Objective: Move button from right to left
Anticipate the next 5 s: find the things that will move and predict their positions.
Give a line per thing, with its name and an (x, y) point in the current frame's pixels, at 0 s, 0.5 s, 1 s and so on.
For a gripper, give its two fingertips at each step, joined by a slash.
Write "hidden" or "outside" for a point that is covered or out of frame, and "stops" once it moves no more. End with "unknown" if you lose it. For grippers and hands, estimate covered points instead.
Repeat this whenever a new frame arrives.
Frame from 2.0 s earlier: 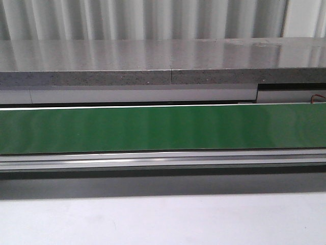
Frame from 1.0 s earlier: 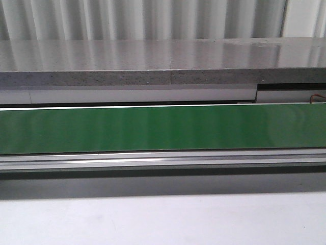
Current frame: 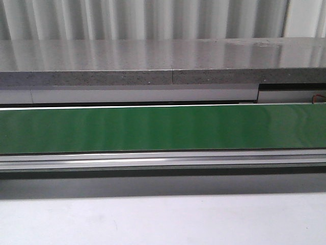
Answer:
yellow push button with blue base: hidden hidden (318, 117) (301, 118) (283, 118) (265, 118) (247, 119) (228, 119) (210, 120) (191, 120) (173, 121)

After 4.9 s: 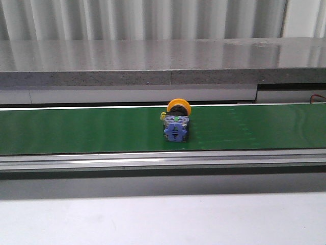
yellow push button with blue base: (177, 120) (158, 121) (140, 121) (122, 122) (103, 122) (90, 123) (43, 73) hidden hidden hidden hidden
robot's left gripper: outside outside outside (36, 89)/(82, 80) (85, 121)/(127, 122) (78, 148)/(110, 152) (54, 110)/(73, 112) outside outside stops

